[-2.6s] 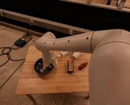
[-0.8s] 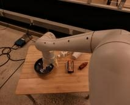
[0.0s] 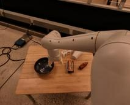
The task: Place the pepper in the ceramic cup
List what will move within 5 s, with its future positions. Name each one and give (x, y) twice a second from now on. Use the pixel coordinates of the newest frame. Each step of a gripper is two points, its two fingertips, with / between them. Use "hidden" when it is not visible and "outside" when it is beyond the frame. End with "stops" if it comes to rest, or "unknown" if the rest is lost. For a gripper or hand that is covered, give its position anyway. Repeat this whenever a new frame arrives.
robot's right gripper: (50, 67)/(63, 66) (58, 63)/(70, 63) (67, 61)/(78, 62) (72, 60)/(83, 62) (75, 61)/(85, 64) (76, 63)/(87, 65) (78, 63)/(88, 66) (78, 64)/(87, 67) (78, 64)/(87, 68) (79, 65)/(87, 67) (82, 66)/(83, 66)

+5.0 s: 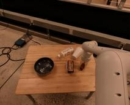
red pepper: (82, 66) (81, 64) (76, 64) (71, 63) (68, 65) (66, 66) (66, 66) (67, 66) (69, 65) (73, 65) (76, 65)
orange and black snack packet: (70, 67) (70, 67) (70, 67) (70, 67) (70, 67) (70, 67) (70, 67) (71, 66) (73, 66) (75, 66) (77, 67)
robot's right gripper: (82, 66)/(83, 66) (81, 65)/(82, 65) (76, 62)/(77, 63) (71, 63)/(72, 63) (68, 64)/(68, 64) (66, 66)/(67, 66) (65, 66)/(66, 66) (66, 66)/(67, 66) (69, 65)/(70, 65) (72, 64)/(73, 64) (76, 65)/(76, 65)

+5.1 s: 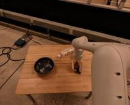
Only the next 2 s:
robot's right gripper: (76, 65)/(77, 65) (75, 65)/(80, 66) (70, 64)/(81, 65) stops

